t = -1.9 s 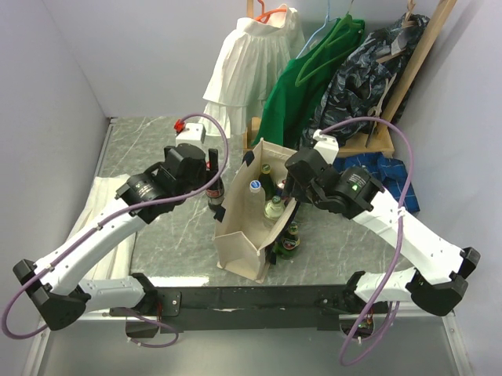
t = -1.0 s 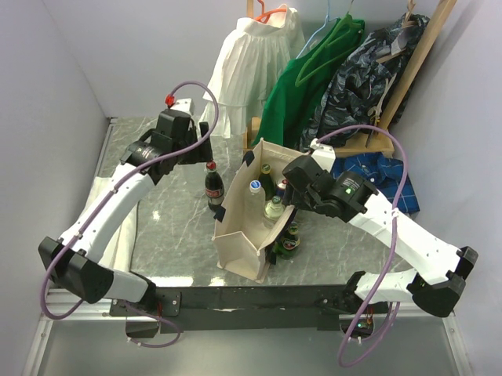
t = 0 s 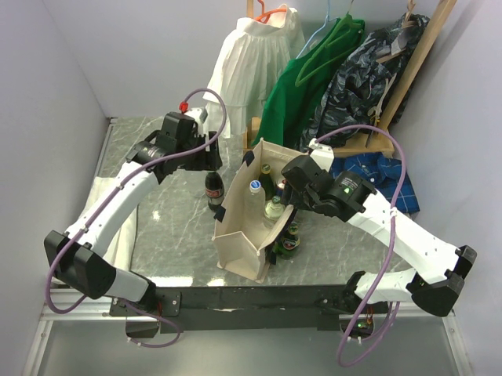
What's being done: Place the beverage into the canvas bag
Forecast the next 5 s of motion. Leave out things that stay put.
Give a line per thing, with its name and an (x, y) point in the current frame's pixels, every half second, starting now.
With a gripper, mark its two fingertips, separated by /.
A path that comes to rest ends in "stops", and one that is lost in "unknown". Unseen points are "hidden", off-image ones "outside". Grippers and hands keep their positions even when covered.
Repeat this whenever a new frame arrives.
cola bottle with red cap: (214, 189) (214, 189) (214, 189) (214, 189) (214, 189) (214, 189) (213, 189) (211, 190) (210, 186) (204, 183) (200, 177)
robot's left gripper: (200, 163)/(221, 164) (203, 166)/(222, 167) (205, 167)/(223, 169) (205, 168)/(219, 170) (206, 169)/(219, 170) (208, 168)/(216, 170) (208, 168)/(216, 169) (206, 170)/(215, 171) (202, 166)/(211, 167) (196, 161)/(205, 162) (190, 152)/(199, 153)
robot's right gripper: (286, 196)/(305, 199) (286, 196)/(305, 199) (286, 196)/(305, 200) (286, 197)/(305, 200) (285, 197)/(304, 201) (285, 197)/(304, 201) (285, 197)/(304, 201) (285, 197)/(304, 201) (283, 200)/(301, 204) (277, 210)/(295, 213) (282, 217)/(291, 218)

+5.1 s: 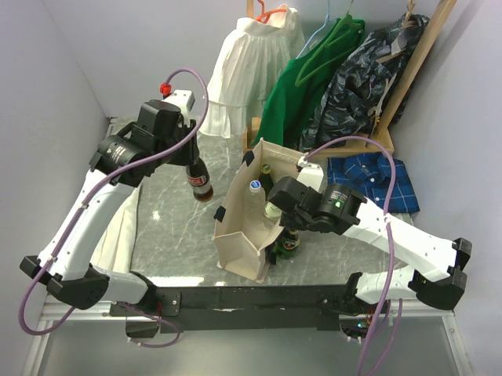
cola bottle with red cap: (198, 175) (197, 168) (197, 166) (200, 166) (201, 168) (214, 164) (232, 173) (245, 185) (247, 191) (247, 195) (246, 200)
robot's left gripper: (188, 151)/(198, 152) (185, 143)/(194, 144) (183, 139)/(193, 140) (183, 136)/(192, 138) (187, 132)/(196, 135) (199, 122)/(208, 126) (221, 128)/(229, 133) (241, 145)/(249, 150) (244, 161)/(253, 165) (244, 162)/(253, 166) (245, 168)/(254, 172)
robot's right gripper: (284, 218)/(289, 219) (285, 217)/(285, 217) (285, 216)/(285, 216) (282, 216)/(282, 216) (281, 216)/(281, 216) (279, 216)/(279, 216) (280, 216)/(280, 216) (282, 216)/(282, 216) (284, 216)/(284, 216) stops

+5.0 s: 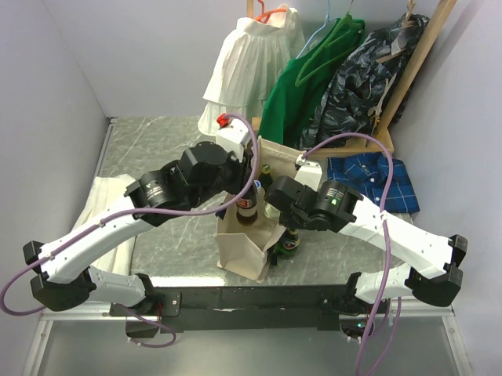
cola bottle with red cap: (246, 200) (246, 203) (247, 208) (248, 213) (250, 217) (250, 219) stops
robot's left gripper: (245, 168)/(254, 172) (244, 172)/(253, 176) (245, 175)/(253, 179) (245, 183)/(253, 187) (245, 192)/(253, 195) (246, 195)/(254, 198) (247, 196)/(255, 200) (247, 194)/(255, 197) (246, 194)/(256, 198) (241, 194)/(257, 200) (242, 193)/(260, 201)

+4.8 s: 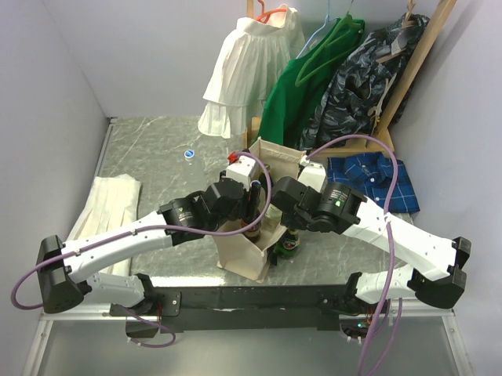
robot's left gripper: (242, 194)/(259, 201) (243, 193)/(260, 201) (242, 190)/(260, 198) (239, 176)/(259, 185) (233, 175)/(255, 183) (228, 175)/(250, 184) (227, 173)/(250, 182) (225, 174)/(249, 183) stops
robot's right gripper: (288, 217)/(288, 217) (288, 217)/(288, 217) (288, 217)/(288, 217) (287, 212)/(293, 213) (288, 207)/(299, 209) (307, 207)/(319, 212) (315, 203)/(326, 209) (308, 196)/(319, 201) (304, 193)/(317, 199) (300, 198)/(316, 204) (305, 199)/(313, 202)

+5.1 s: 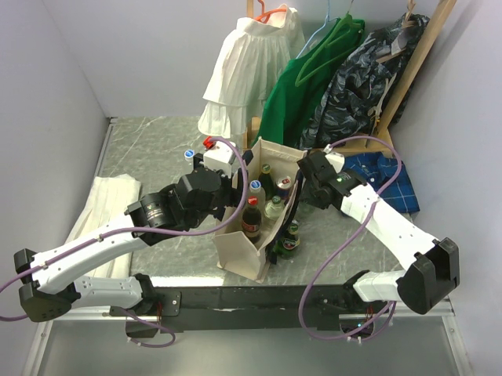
clear glass bottle: (302, 210) (303, 209) (306, 206) (308, 207) (310, 207) (313, 208) (319, 205) (325, 201) (329, 194) (329, 185) (328, 177)
robot's left gripper: (222, 174)/(248, 183) (222, 174)/(247, 183) (221, 173)/(247, 183) (221, 173)/(247, 183) (221, 173)/(247, 183) (220, 180)/(246, 190) (214, 198)/(233, 205) (219, 214)/(223, 216) stops
robot's right gripper: (305, 199)/(313, 202) (302, 199)/(316, 204) (305, 196)/(316, 200) (306, 195)/(315, 198) (305, 195)/(314, 197) (311, 198)/(319, 201) (322, 192)/(331, 195) (328, 191)/(337, 194) (331, 184)/(341, 186) (335, 172)/(345, 175) (337, 164)/(347, 167)

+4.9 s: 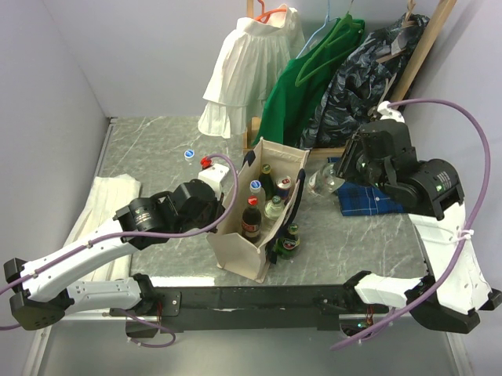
clear glass bottle: (329, 178) (323, 172) (300, 172) (285, 174) (281, 189) (279, 201) (277, 208) (275, 211) (273, 215) (273, 219) (272, 222)
robot's right gripper: (337, 165)/(347, 168) (335, 157)/(345, 159) (315, 154)/(325, 156) (290, 157)/(300, 156) (288, 166)/(299, 165) (283, 188)/(293, 187) (276, 196)/(286, 195) (275, 198)/(285, 198) (272, 203)/(281, 203) (271, 209)/(280, 208) (270, 213)/(279, 212)

